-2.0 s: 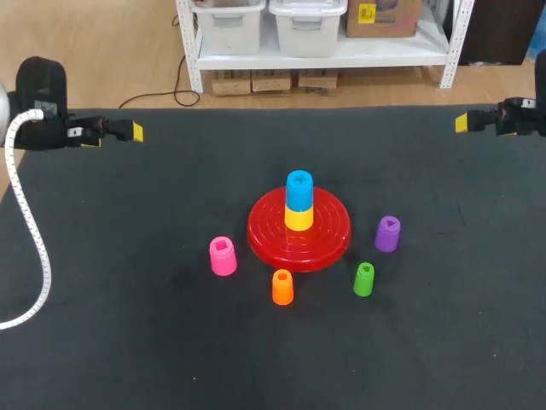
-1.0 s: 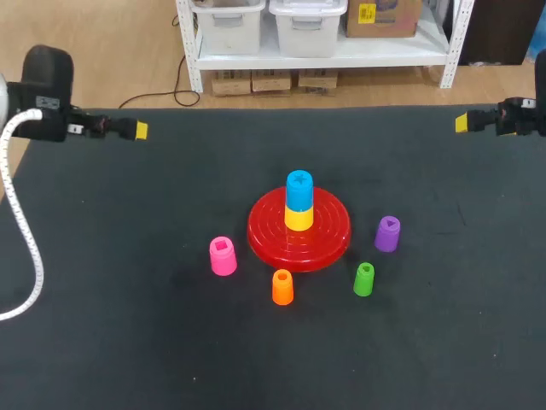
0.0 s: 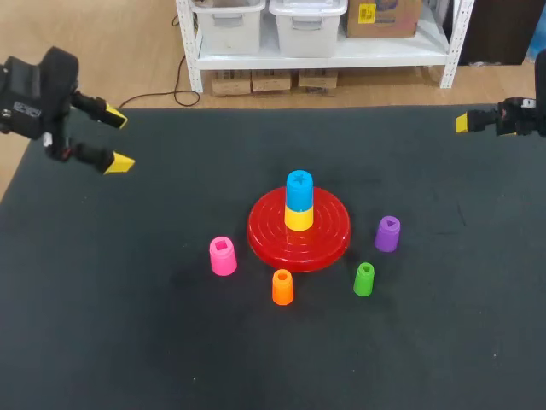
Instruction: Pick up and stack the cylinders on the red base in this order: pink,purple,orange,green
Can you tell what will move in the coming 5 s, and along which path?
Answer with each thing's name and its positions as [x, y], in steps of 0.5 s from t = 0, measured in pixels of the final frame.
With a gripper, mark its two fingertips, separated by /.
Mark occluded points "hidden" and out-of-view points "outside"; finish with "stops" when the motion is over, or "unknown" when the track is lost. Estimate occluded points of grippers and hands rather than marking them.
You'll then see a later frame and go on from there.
robot's left gripper: [124, 125]/[130, 164] [136, 142]/[125, 184] [146, 142]/[136, 185] [136, 141]/[126, 185] [126, 141]/[117, 185] stops
robot's right gripper: [459, 127]/[497, 130] [459, 127]/[497, 130] [459, 127]/[497, 130] [459, 127]/[497, 130] [459, 127]/[497, 130] [459, 127]/[497, 130] [431, 114]/[468, 96] [390, 142]/[415, 100] [374, 144]/[378, 87] [306, 183]/[286, 127] [263, 216]/[239, 166]

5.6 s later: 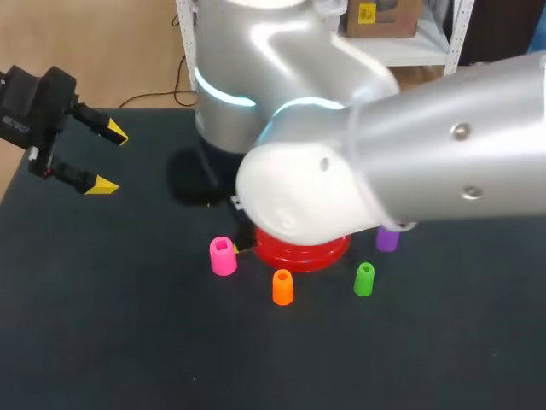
pink cylinder: [223, 256] [223, 256] [223, 256] [223, 256] [222, 255] [221, 255] [238, 201] [256, 148] [276, 153] [297, 158] [299, 162]
robot's right gripper: [239, 246]/[216, 202] [237, 260]/[216, 218] [231, 263]/[210, 222] [233, 266]/[212, 227] [233, 267]/[215, 232] [227, 257]/[219, 241] [224, 225]/[215, 207] [263, 153]/[255, 134] [297, 152]/[292, 133] [304, 163]/[299, 145] [305, 168]/[300, 150]

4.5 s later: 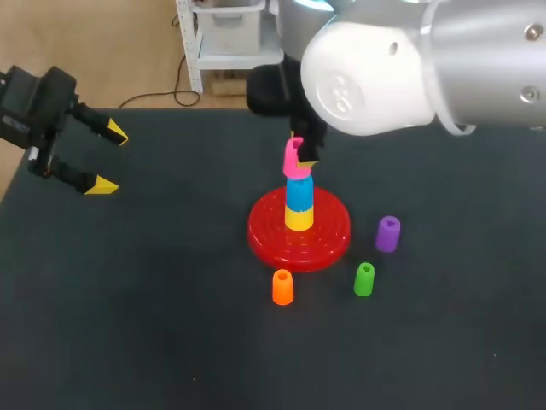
pink cylinder: [297, 158] [299, 162] [299, 167] stops
robot's right gripper: [304, 163]/[299, 145] [305, 168]/[300, 150] [307, 172]/[302, 154] [306, 174]/[302, 156] [306, 176]/[302, 158] [305, 176]/[301, 159] [301, 177]/[295, 137] [344, 167]/[340, 122] [382, 202]/[387, 159] [389, 229]/[396, 188] [388, 241]/[396, 201]

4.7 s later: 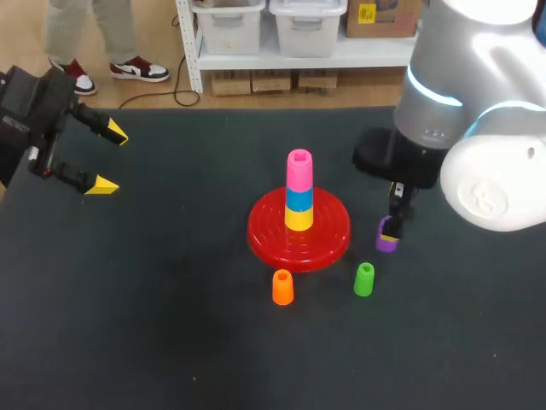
purple cylinder: [387, 234] [387, 234] [387, 234] [388, 233] [382, 205] [356, 147] [329, 126] [315, 135] [304, 143] [300, 144] [301, 147]
robot's right gripper: [388, 236]/[396, 196] [387, 242]/[395, 203] [386, 242]/[393, 209] [387, 235]/[390, 220] [381, 211]/[383, 196] [357, 133]/[355, 115] [332, 126]/[329, 108] [311, 146]/[308, 129] [304, 147]/[301, 130] [301, 147]/[297, 130] [302, 150]/[298, 134]

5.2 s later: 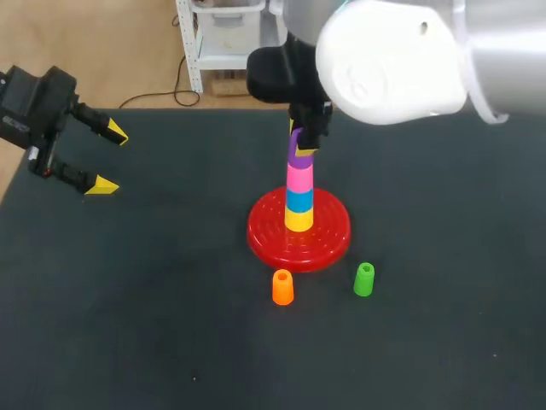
robot's right gripper: [302, 151]/[298, 135] [302, 154]/[298, 138] [300, 158]/[294, 129] [297, 154]/[278, 103] [305, 225]/[279, 174] [300, 266]/[275, 220] [299, 292]/[277, 246] [298, 297]/[280, 252] [295, 302]/[278, 257] [292, 304]/[275, 261] [284, 290]/[279, 276]

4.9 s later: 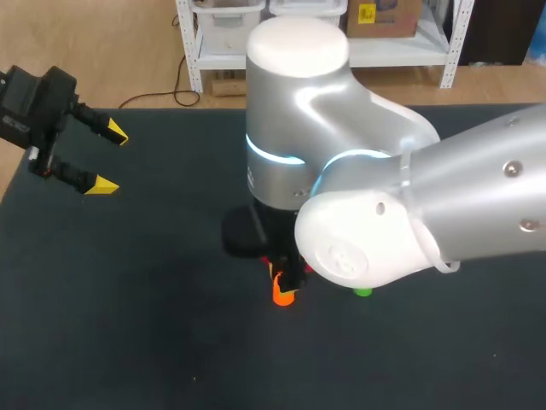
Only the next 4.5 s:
orange cylinder: [283, 289] [279, 283] [275, 208] [288, 139] [298, 114] [300, 117] stops
robot's right gripper: [285, 292]/[278, 274] [280, 284]/[274, 269] [273, 216]/[267, 200] [295, 120]/[289, 103] [304, 111]/[299, 96] [305, 116]/[300, 102] [304, 118]/[299, 104] [303, 110]/[298, 96] [303, 116]/[297, 102] [303, 119]/[297, 105]

